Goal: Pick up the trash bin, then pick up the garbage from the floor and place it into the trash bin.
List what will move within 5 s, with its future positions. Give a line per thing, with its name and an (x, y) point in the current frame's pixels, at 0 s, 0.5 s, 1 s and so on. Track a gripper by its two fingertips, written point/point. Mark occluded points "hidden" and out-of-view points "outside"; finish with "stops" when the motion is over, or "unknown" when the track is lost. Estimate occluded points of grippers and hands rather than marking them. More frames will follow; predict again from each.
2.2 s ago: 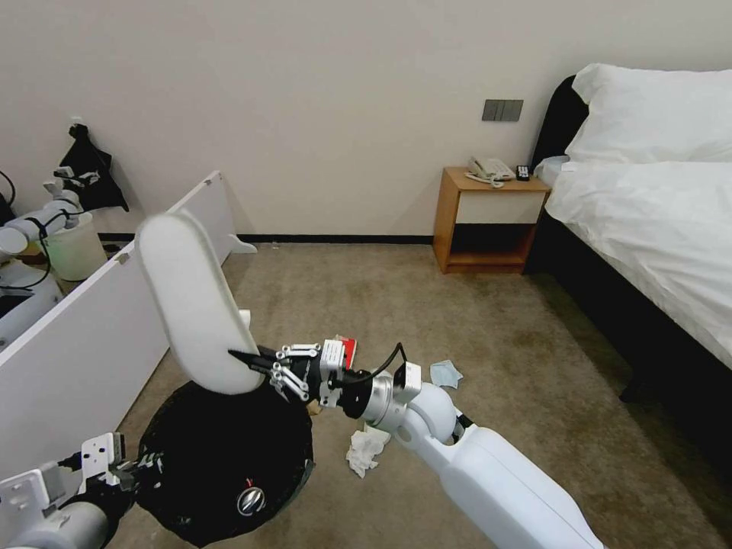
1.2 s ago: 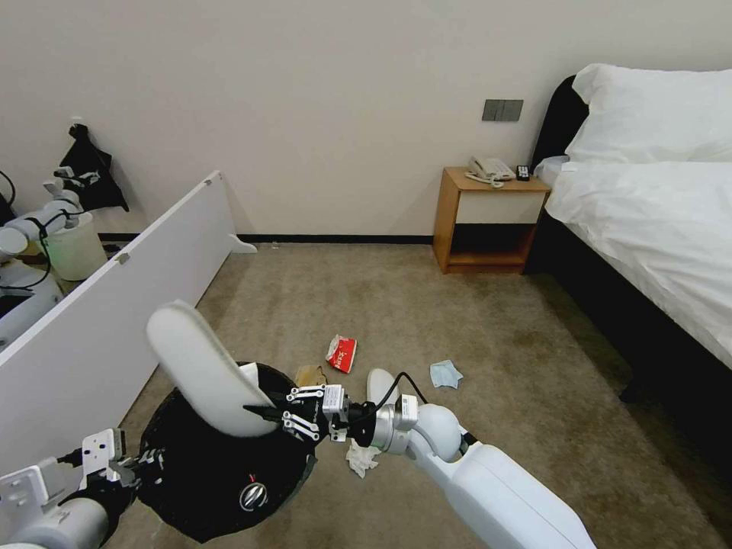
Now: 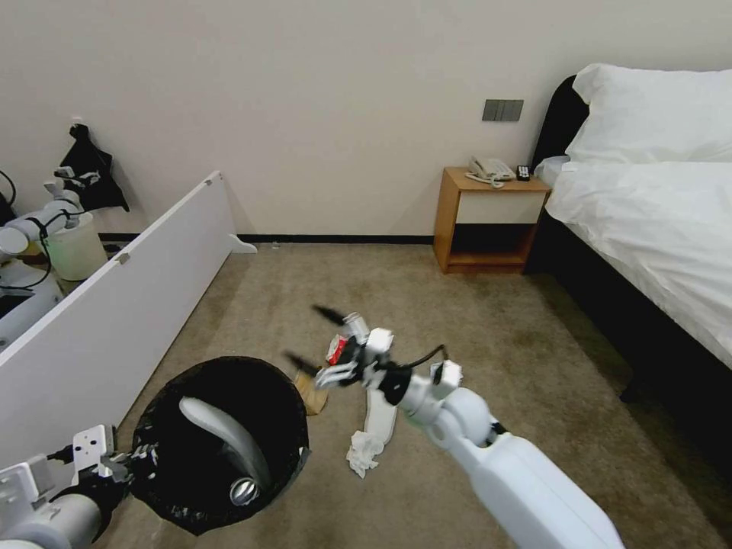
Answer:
trash bin with black liner: (221, 445) (183, 442) (177, 443) (177, 447) (176, 453) (175, 454) (177, 452) (179, 451) (180, 453) stops
white slipper: (229, 438) (192, 435) (185, 437) (185, 442) (183, 447) (182, 447) (184, 446) (186, 444) stops
crumpled white tissue: (365, 453) (365, 453) (365, 453) (364, 454) (363, 462) (363, 479) (364, 499) (364, 515) (365, 522) stops
robot's left gripper: (158, 442)/(160, 441) (118, 441)/(120, 441) (112, 445)/(114, 444) (123, 448)/(125, 447) (107, 459)/(109, 458) (111, 455)/(113, 454) (114, 454)/(115, 453) (113, 451)/(115, 451) (114, 451)/(116, 450) (116, 455)/(118, 455) (122, 452)/(123, 451)
robot's right gripper: (305, 316)/(278, 365) (445, 337)/(409, 357) (536, 412)/(487, 425) (593, 448)/(536, 464) (576, 433)/(521, 450) (561, 435)/(507, 451) (561, 433)/(508, 449) (561, 431)/(507, 447) (531, 433)/(481, 449) (452, 443)/(411, 466) (419, 475)/(382, 503)

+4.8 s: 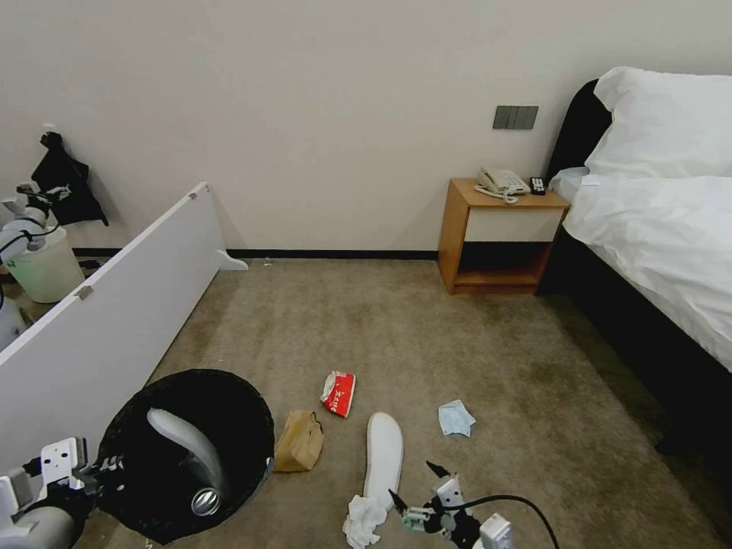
trash bin with black liner: (185, 455) (186, 454) (182, 454) (172, 456) stops
white slipper: (190, 446) (191, 445) (187, 445) (176, 448) stops
crumpled white tissue: (365, 522) (365, 522) (365, 522) (364, 523) (364, 523) (364, 523) (364, 524) (371, 509) (377, 420) (263, 304) (162, 342)
robot's left gripper: (119, 453)/(121, 452) (121, 451)/(123, 450) (120, 450)/(122, 449) (105, 455)/(107, 455) stops
robot's right gripper: (434, 463)/(396, 489) (403, 487)/(367, 516) (398, 496)/(362, 522) (384, 487)/(349, 512) (379, 492)/(344, 517) (378, 499)/(345, 522) (372, 507)/(359, 515) (367, 496)/(367, 496) (373, 409)/(372, 409) (271, 292)/(271, 292) (134, 316)/(134, 317)

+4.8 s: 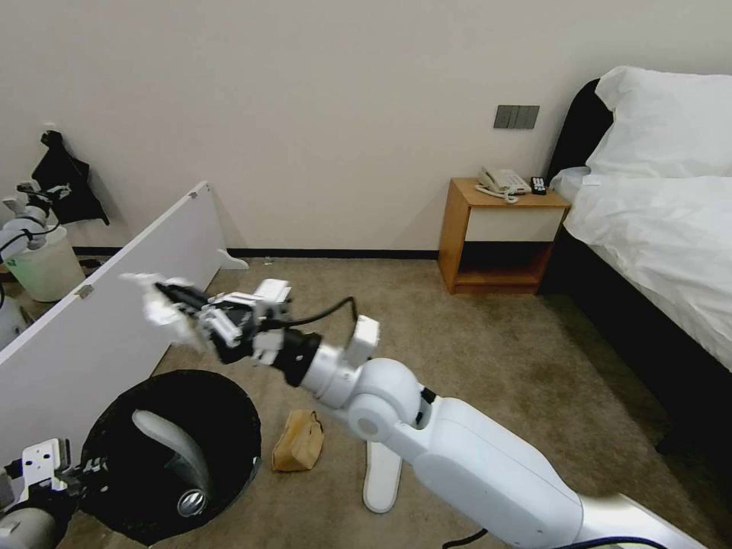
crumpled white tissue: (167, 310) (154, 390) (167, 431) (189, 475) (198, 492) stops
clear plastic bottle with green cap: hidden hidden hidden hidden hidden hidden hidden hidden (286, 437) (298, 434) (312, 431)
robot's right gripper: (164, 291)/(163, 291) (137, 370)/(137, 370) (170, 413)/(166, 417) (187, 404)/(154, 437) (198, 384)/(146, 434) (304, 290)/(262, 307) (441, 320)/(402, 328) (494, 353)/(450, 360) (503, 366)/(458, 374) (502, 371)/(456, 380) (500, 379)/(454, 389)

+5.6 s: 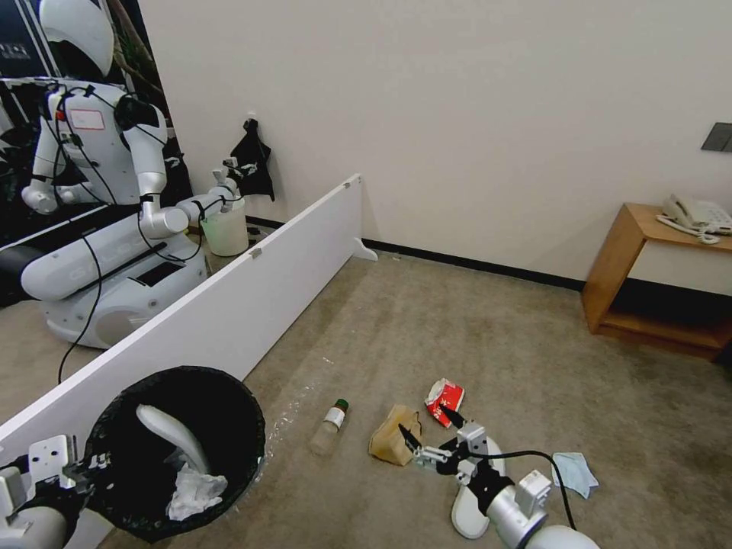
clear plastic bottle with green cap: (329, 428) (329, 428) (330, 431) (330, 441) (329, 455) (328, 471) (327, 489) (327, 504) stops
robot's right gripper: (448, 403)/(407, 422) (437, 422)/(398, 443) (436, 422)/(397, 443) (437, 420)/(398, 441) (437, 420)/(398, 442) (435, 420)/(396, 442) (432, 421)/(394, 442) (427, 420)/(389, 442) (402, 418)/(361, 428) (378, 441)/(336, 442) (377, 470)/(336, 465)

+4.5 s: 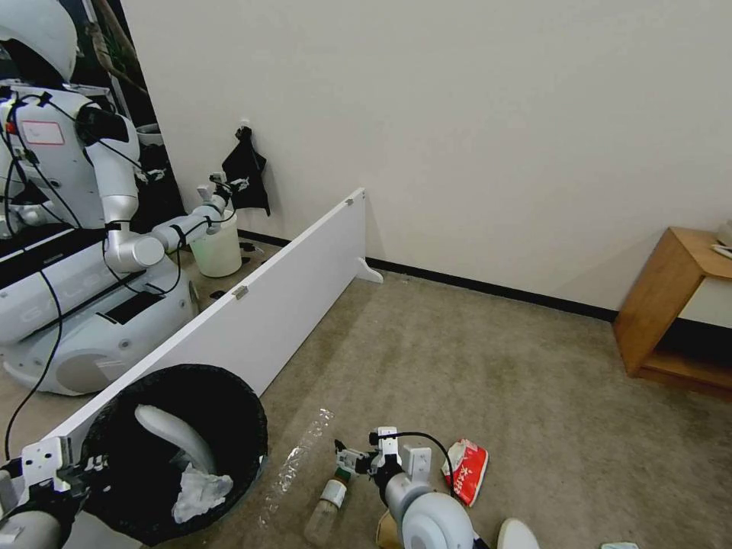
clear plastic bottle with green cap: (327, 507) (327, 507) (327, 507) (327, 507) (326, 507) (321, 507) (321, 512) (320, 512) (324, 517) (327, 522) (322, 525)
robot's right gripper: (378, 441)/(336, 442) (377, 470)/(336, 465) (369, 481)/(331, 471) (361, 486)/(324, 473) (370, 492)/(334, 479) (375, 496)/(340, 483) (360, 501)/(324, 491) (350, 502)/(314, 493) (352, 502)/(318, 493) (341, 498)/(326, 494) (331, 495)/(331, 495)

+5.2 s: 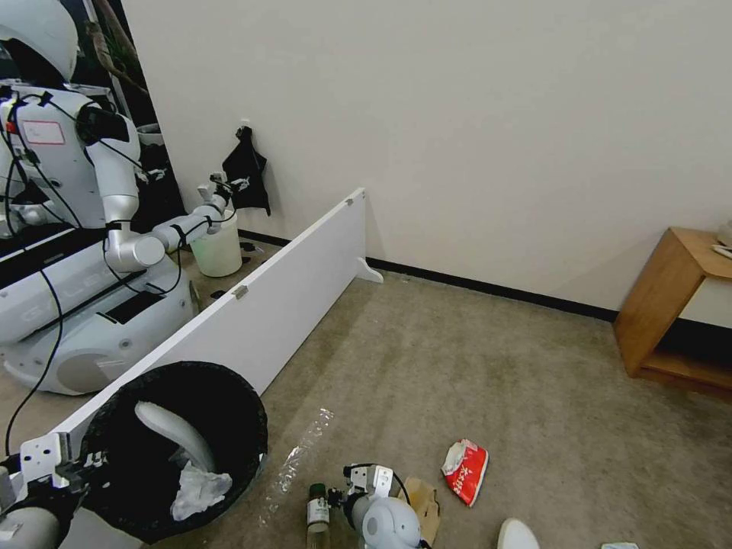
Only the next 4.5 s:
clear plastic bottle with green cap: (318, 525) (321, 526) (324, 526) (324, 526) (324, 526) (324, 526) (325, 526) (326, 526) (335, 527) (339, 526)
robot's right gripper: (330, 495)/(330, 495) (323, 489)/(323, 489) (322, 487)/(302, 484) (353, 500)/(313, 495) (351, 507)/(311, 499) (350, 509)/(310, 502) (349, 509)/(308, 503) (355, 514)/(315, 509) stops

